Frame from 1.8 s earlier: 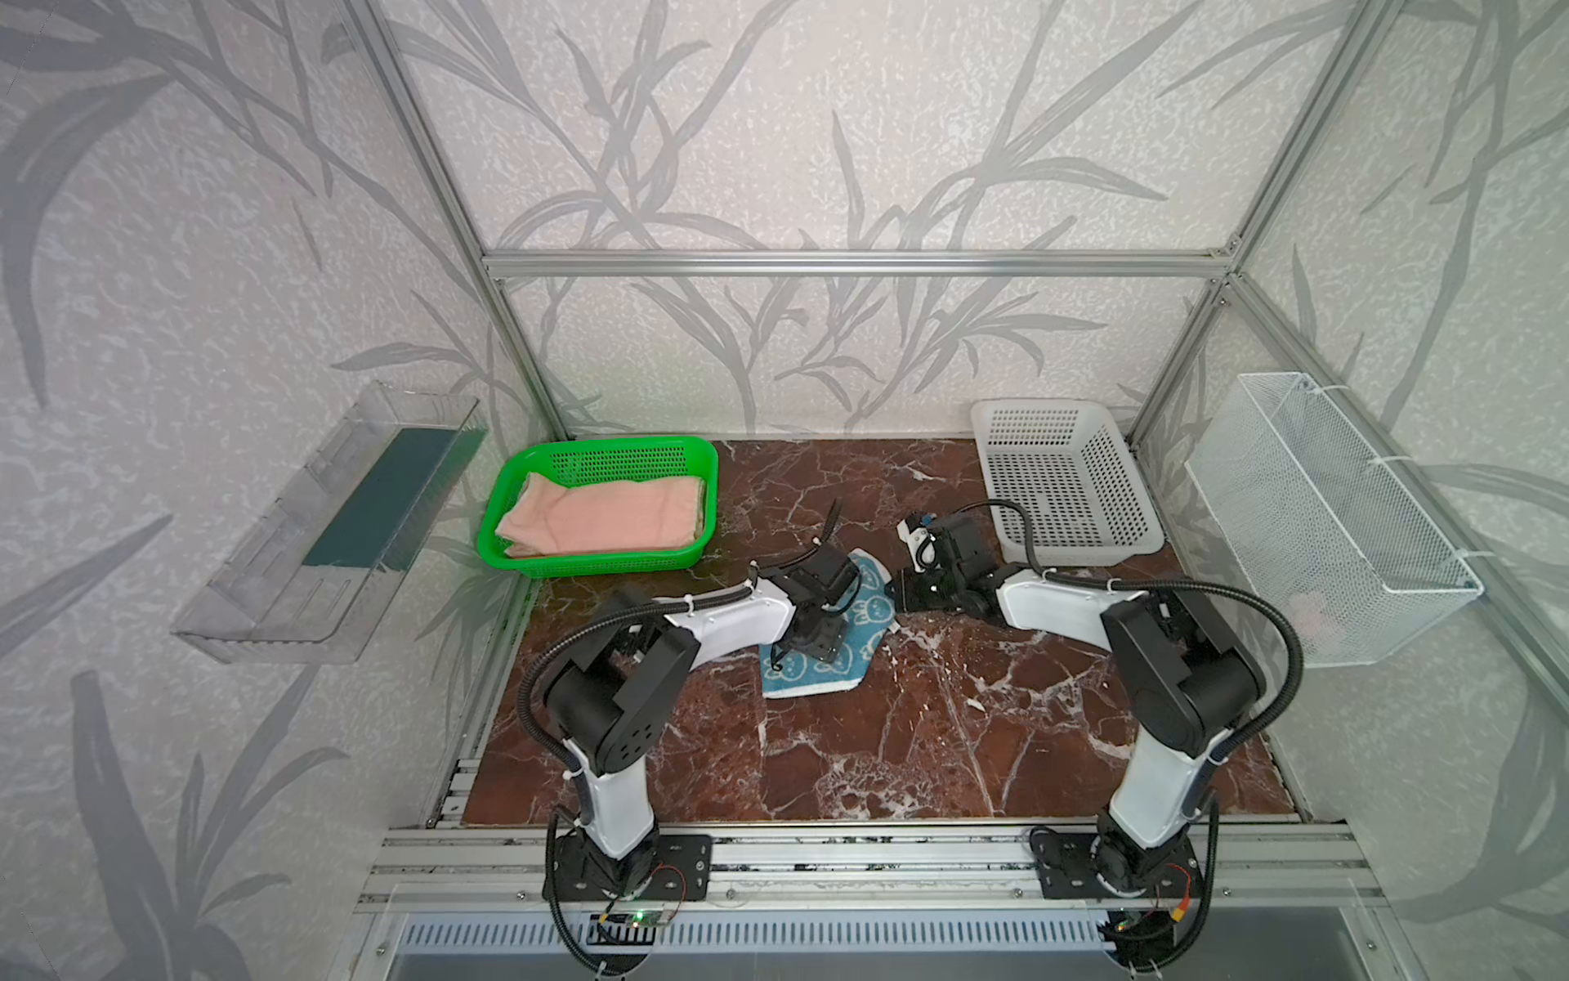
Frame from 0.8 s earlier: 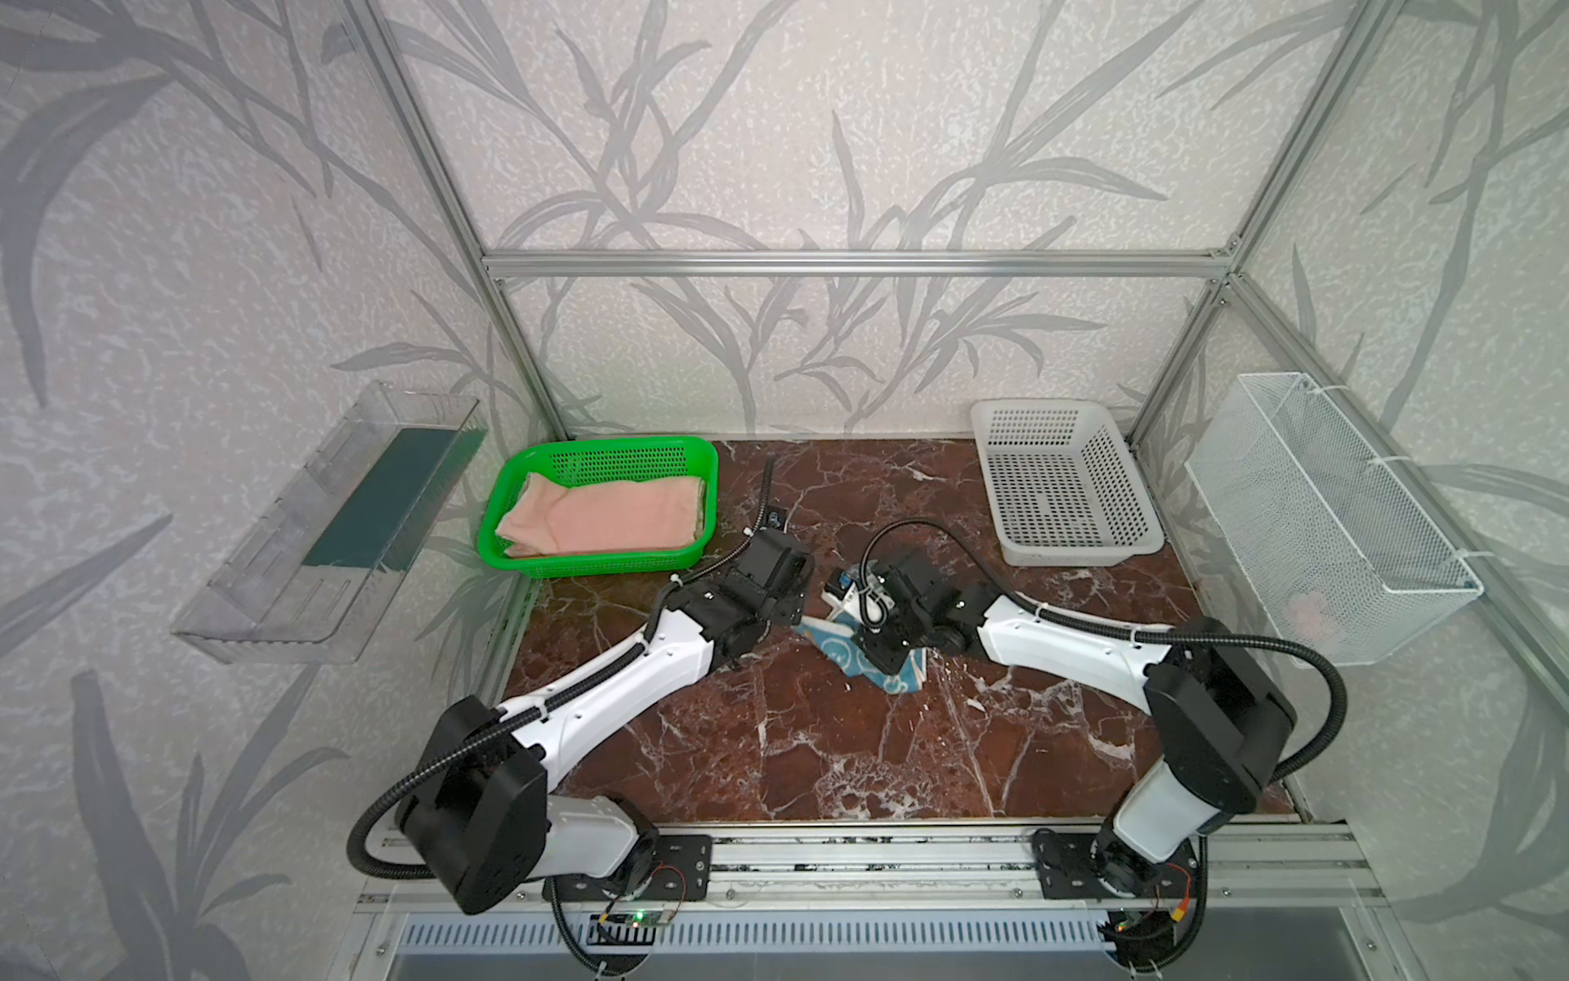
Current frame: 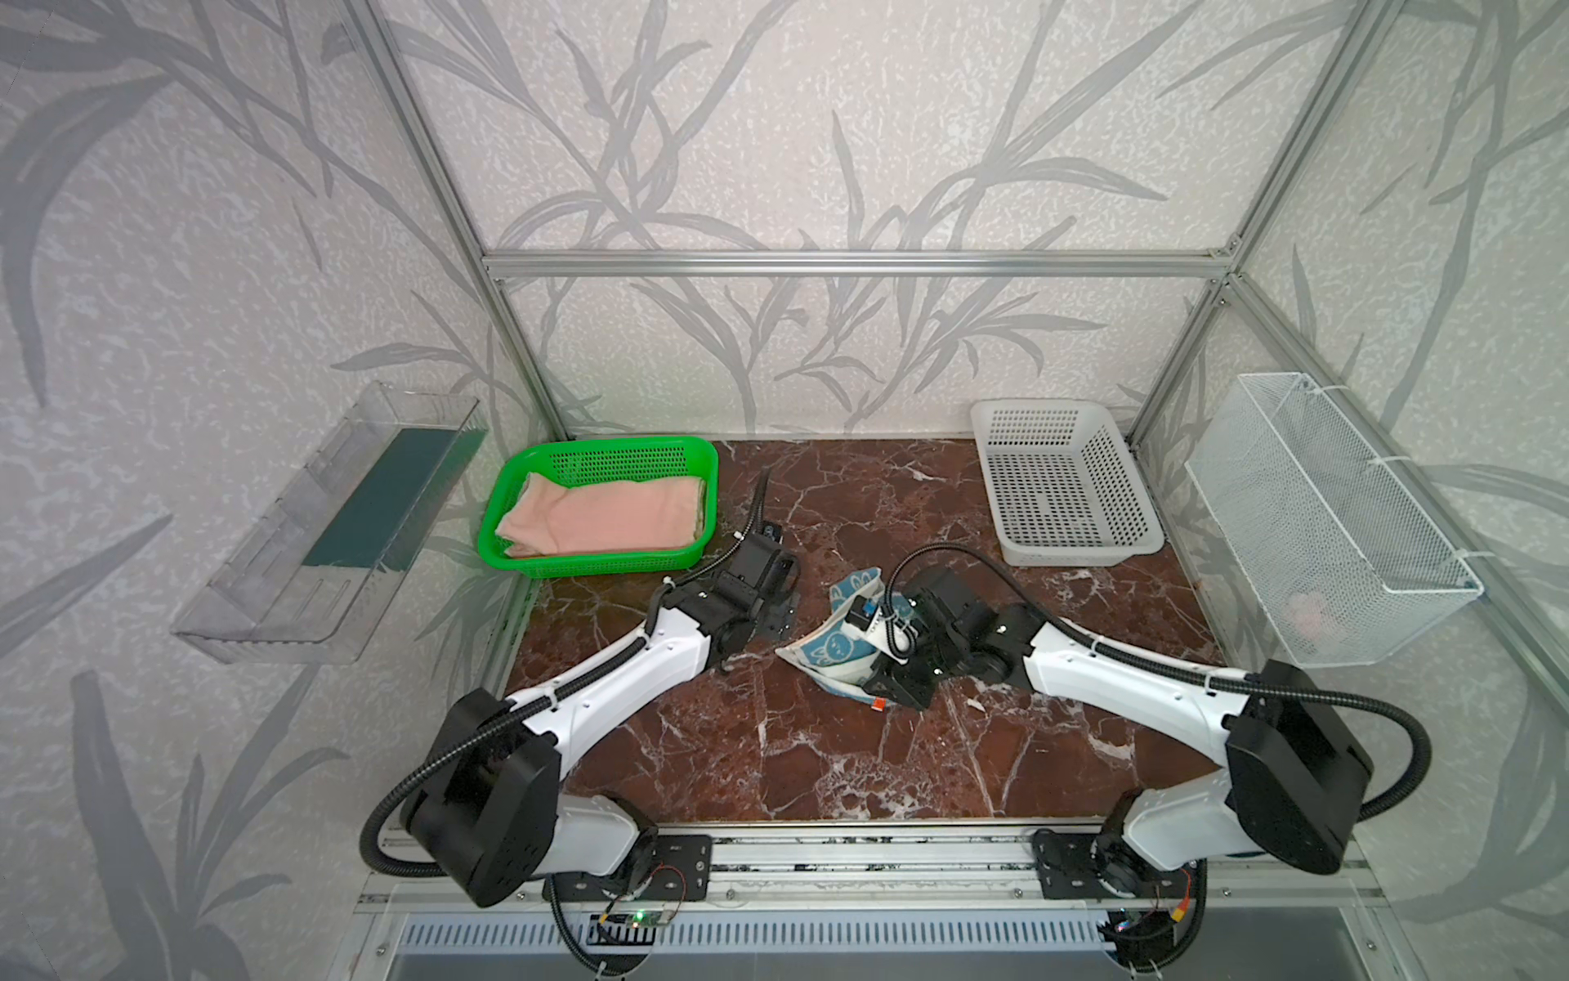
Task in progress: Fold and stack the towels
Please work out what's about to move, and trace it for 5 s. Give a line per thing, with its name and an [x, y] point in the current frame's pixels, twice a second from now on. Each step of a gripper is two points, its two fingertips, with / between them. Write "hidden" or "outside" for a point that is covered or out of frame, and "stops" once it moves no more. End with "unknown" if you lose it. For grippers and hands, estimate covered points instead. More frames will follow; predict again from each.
robot's left gripper: [735, 588]/[782, 601] [743, 594]/[789, 609] [753, 590]/[798, 608] [747, 588]/[793, 605] [753, 571]/[798, 592] [768, 554]/[799, 595] [797, 593]/[811, 638] [813, 615]/[820, 645] [818, 622]/[818, 622] [807, 605]/[807, 605] [798, 597]/[798, 597]
robot's right gripper: [865, 692]/[874, 672] [879, 647]/[887, 630] [854, 671]/[855, 644] [856, 684]/[856, 668] [867, 643]/[867, 640] [886, 629]/[886, 626] [891, 621]/[891, 619] [890, 620]/[890, 617] [892, 629]/[893, 627] [908, 640]/[912, 624] [923, 641]/[934, 618]

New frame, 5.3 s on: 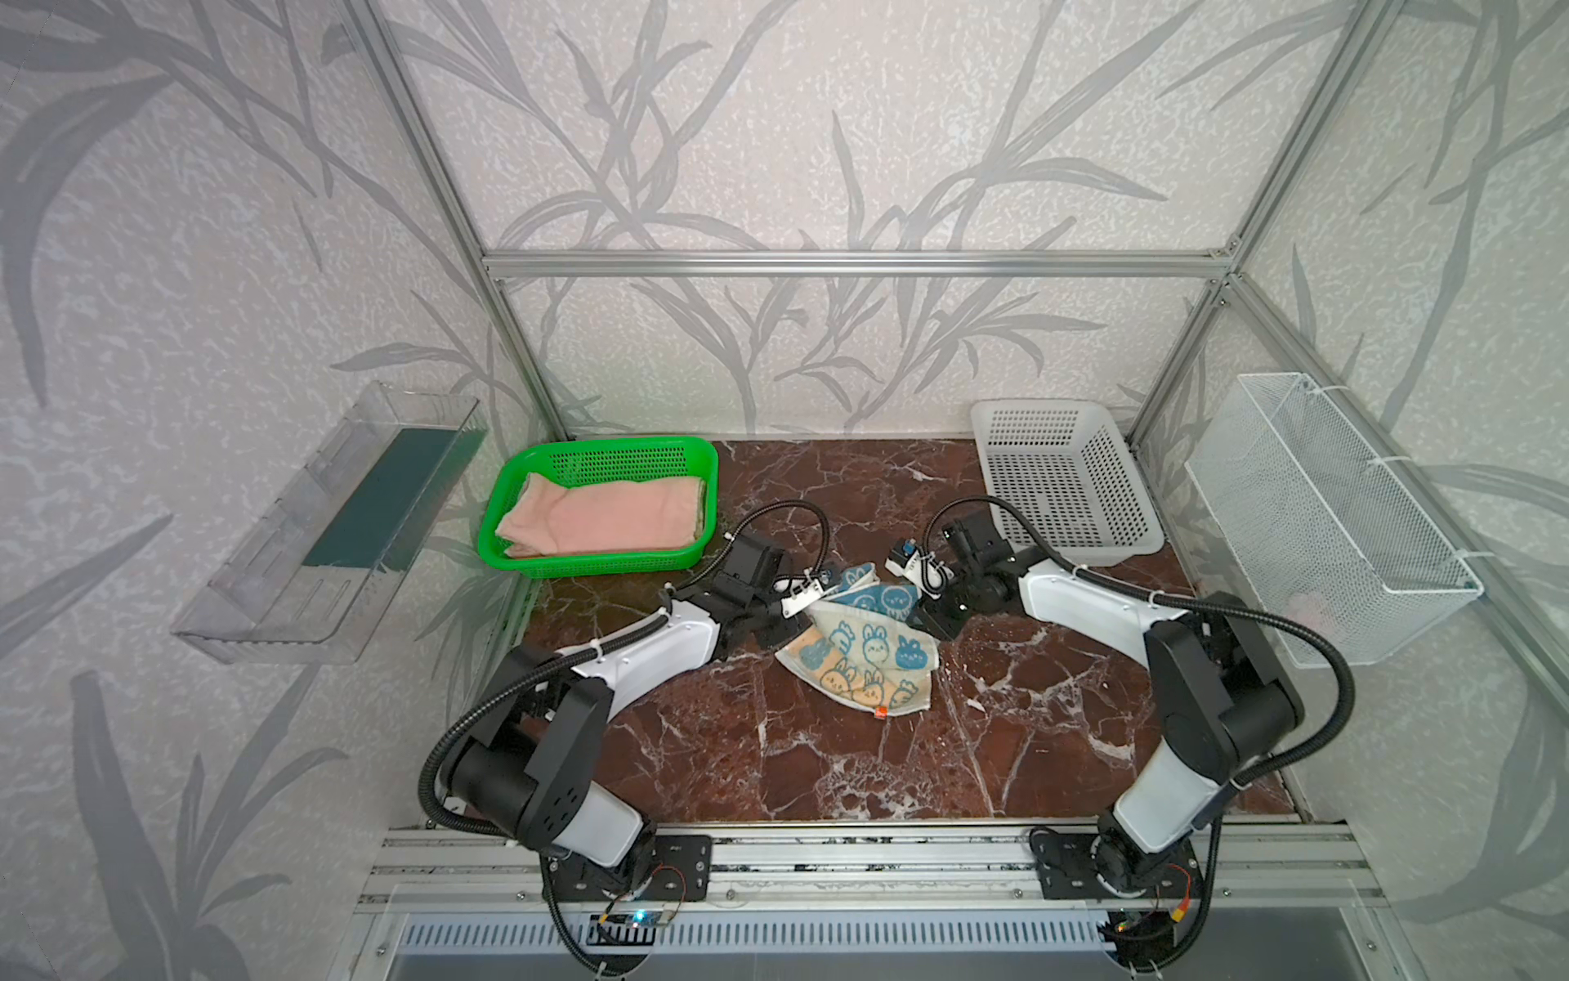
blue rabbit-print towel: [863, 643] [852, 643] [849, 643] [852, 643] [851, 631] [861, 570] [866, 518] [870, 533] [877, 579] [872, 585] [867, 570]
robot's left gripper: [796, 600]/[796, 600] [787, 600]/[787, 600] [784, 600]/[784, 600] [780, 598]/[780, 598] [773, 583]/[773, 583] [788, 438]/[788, 438] [780, 413]/[780, 413] [764, 458]/[764, 458] [744, 503]/[744, 503] [769, 441]/[769, 441] [783, 433]/[783, 433]
robot's right gripper: [909, 624]/[922, 606] [909, 652]/[921, 636] [906, 647]/[909, 642] [913, 643]/[919, 635] [926, 606]/[927, 604] [964, 445]/[966, 443] [976, 411]/[979, 409] [1005, 445]/[1007, 442] [1024, 470]/[1026, 467] [985, 448]/[987, 446] [948, 453]/[950, 451]

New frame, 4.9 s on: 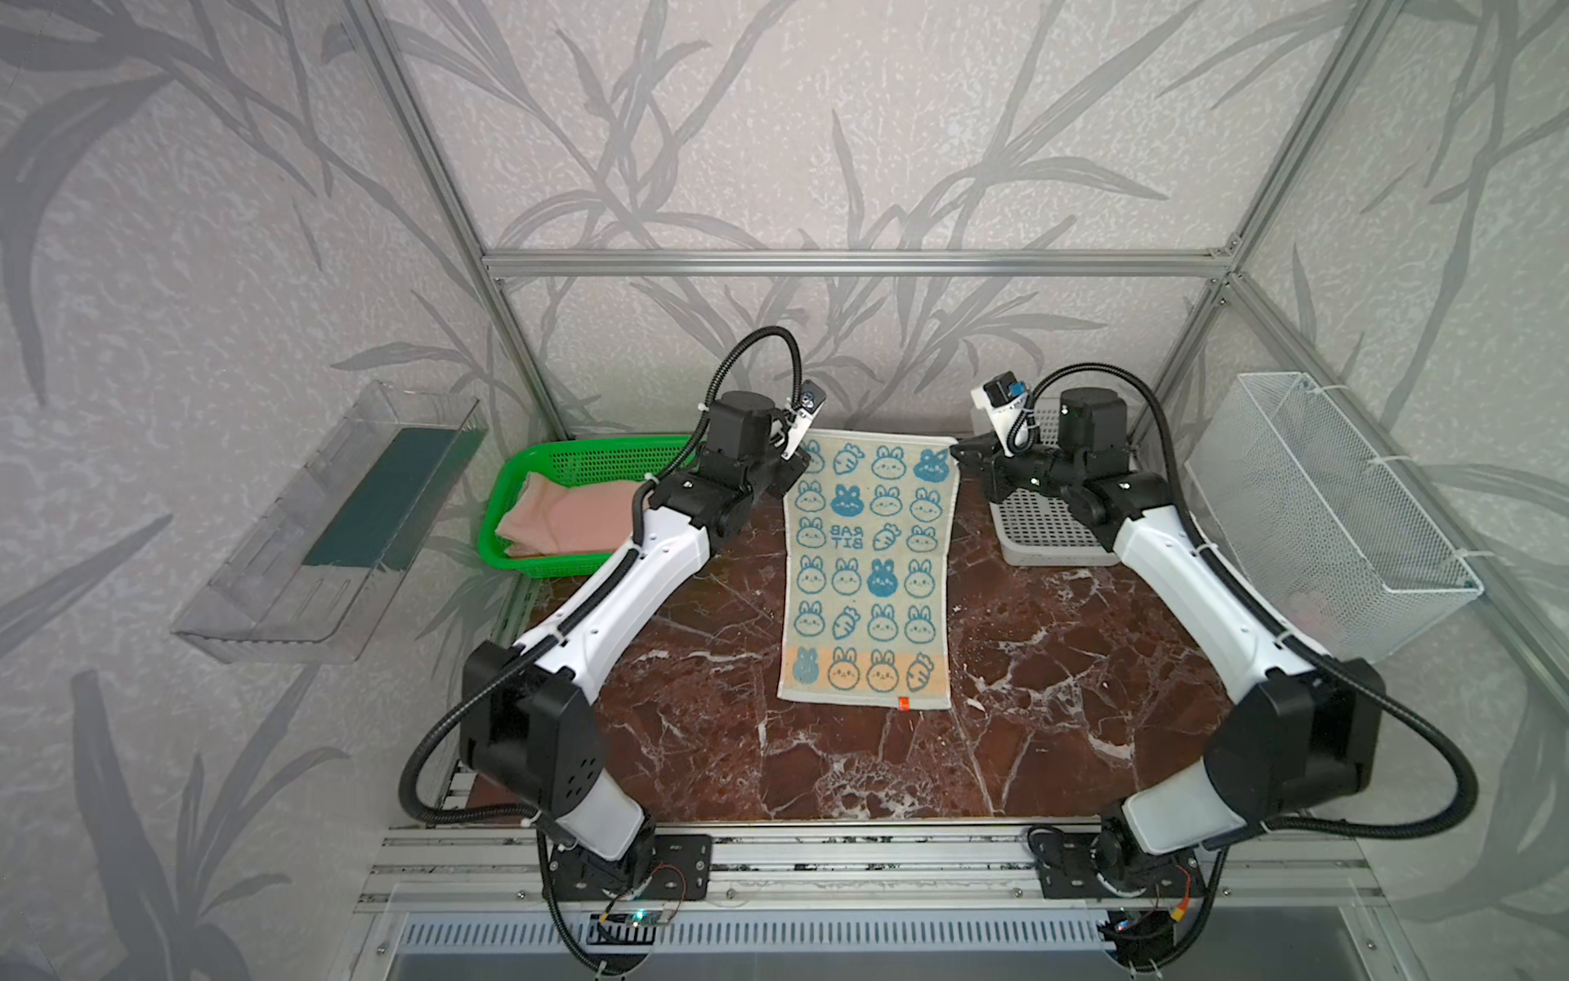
blue rabbit-print towel: [868, 569] [865, 574] [863, 579] [863, 601] [863, 623] stops
robot's left gripper: [782, 436]/[782, 436] [791, 441]/[791, 442] [786, 458]/[786, 458] [784, 505]/[784, 505] [787, 549]/[788, 549] [788, 602]/[788, 602] [785, 635]/[785, 635] [793, 654]/[793, 654] [773, 652]/[812, 695] [759, 591]/[808, 626] [768, 527]/[806, 549]
robot's right gripper: [956, 449]/[958, 447] [934, 458]/[936, 457] [931, 473]/[932, 472] [937, 523]/[938, 521] [941, 583]/[942, 580] [946, 626]/[946, 623] [945, 649]/[946, 646] [948, 678]/[949, 672] [954, 690]/[958, 664] [946, 651]/[955, 615] [932, 578]/[943, 550]

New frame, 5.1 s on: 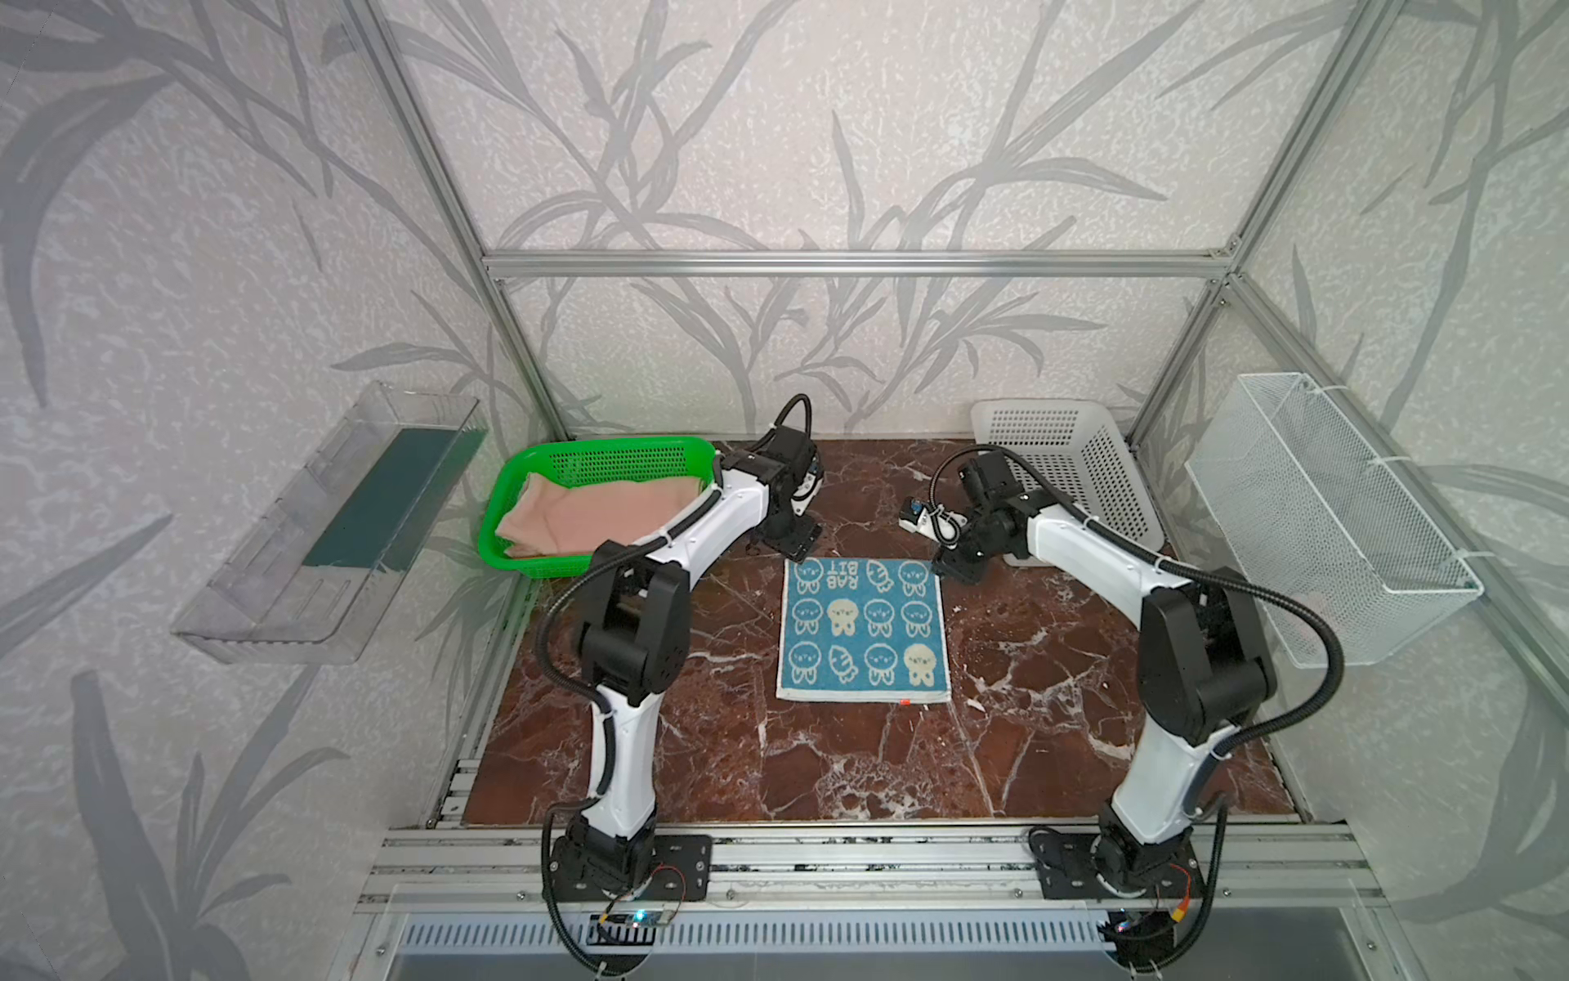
blue rabbit-print towel: [863, 630] [863, 630] [863, 630] [863, 630] [861, 628] [862, 628] [856, 616] [849, 598] [848, 599] [848, 609] [850, 620]
robot's left gripper: [771, 528]/[805, 549] [769, 541]/[801, 560] [775, 551]/[800, 566] [782, 557]/[796, 564] [787, 559]/[793, 562] [791, 561]/[791, 561] [782, 551]/[782, 551] [775, 527]/[775, 527] [771, 535]/[771, 535] [772, 560]/[772, 560] [776, 589]/[776, 589]
robot's right gripper: [935, 572]/[947, 547] [927, 557]/[938, 537] [926, 569]/[936, 551] [928, 568]/[935, 554] [929, 567]/[931, 563] [929, 566]/[930, 564] [924, 555]/[925, 553] [919, 522]/[920, 521] [922, 541]/[923, 539] [926, 560]/[927, 558] [933, 594]/[934, 593]

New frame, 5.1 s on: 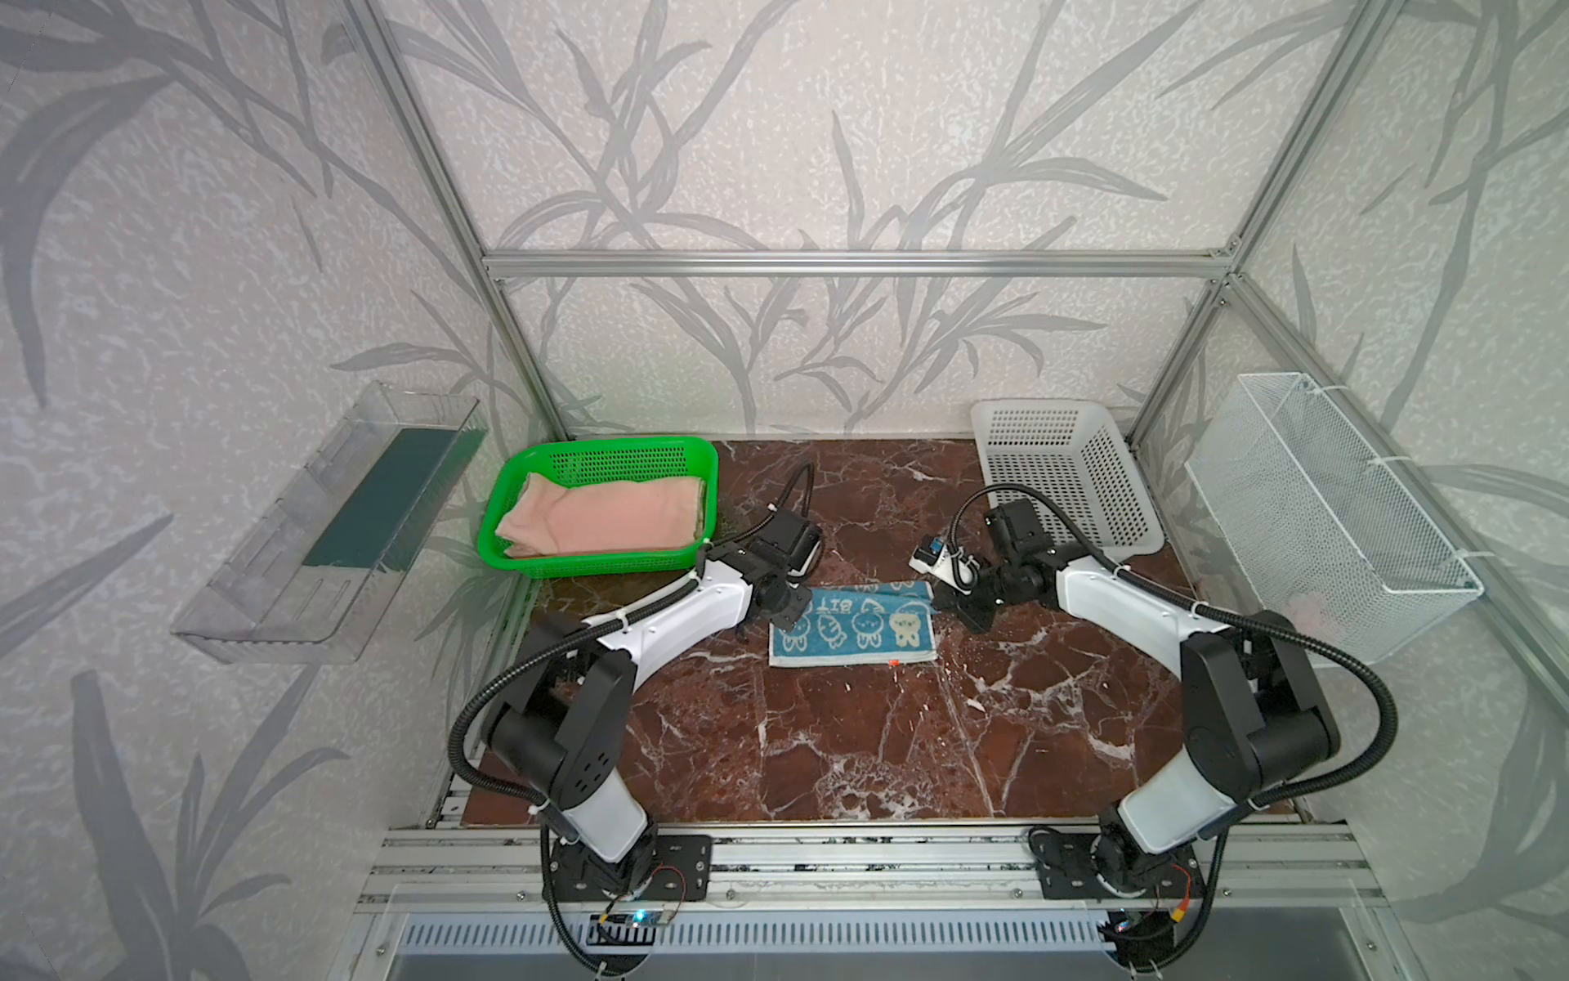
blue rabbit-print towel: [851, 623] [851, 628] [851, 630] [851, 631] [852, 632] [853, 633] [853, 633] [852, 631] [851, 630] [840, 616] [821, 591]
robot's left gripper: [777, 593]/[777, 593] [776, 603]/[776, 603] [779, 617]/[779, 617] [774, 629]/[784, 635] [730, 618]/[788, 635] [746, 634]/[803, 640] [755, 633]/[804, 632] [771, 630]/[810, 629] [793, 627]/[809, 627] [800, 623]/[802, 623] [776, 560]/[778, 561]
robot's right gripper: [935, 607]/[935, 605] [934, 632]/[935, 630] [934, 657]/[934, 656] [932, 667]/[939, 651] [931, 646]/[943, 620] [893, 624]/[912, 611] [884, 648]/[903, 640] [881, 644]/[900, 637] [877, 641]/[896, 634] [874, 641]/[896, 632] [878, 629]/[925, 608]

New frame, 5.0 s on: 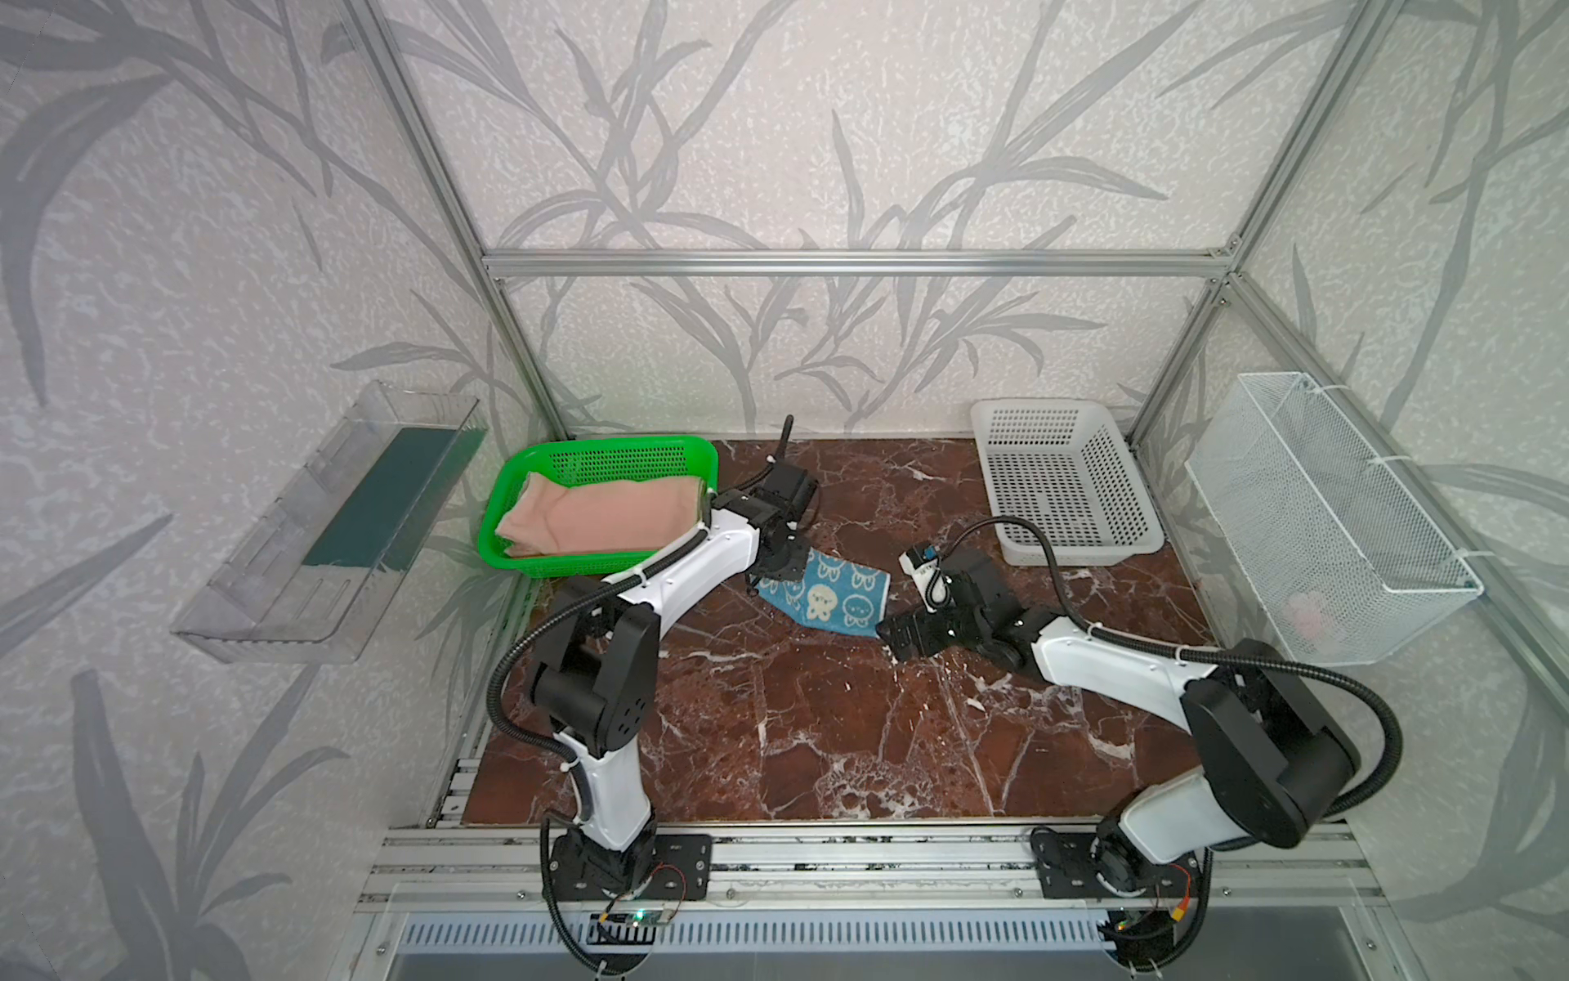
blue rabbit-print towel: [821, 591] [760, 545] [707, 504] [682, 495] [657, 504] [642, 512] [634, 514] stops
robot's left gripper: [776, 560]/[778, 561] [724, 493]/[726, 494] [671, 458]/[673, 458] [622, 458]/[624, 459] [608, 474]/[610, 474] [604, 481]/[606, 482] [572, 469]/[613, 495] [604, 468]/[651, 490] [641, 527]/[703, 534] [634, 588]/[694, 589] [622, 578]/[681, 572]
robot's right gripper: [878, 629]/[925, 608] [880, 633]/[926, 607] [879, 640]/[923, 613] [876, 642]/[920, 616] [874, 645]/[918, 620] [872, 655]/[916, 629] [869, 655]/[912, 628] [866, 645]/[909, 617] [926, 614]/[982, 592] [1036, 610]/[1101, 608] [1016, 585]/[1077, 581]

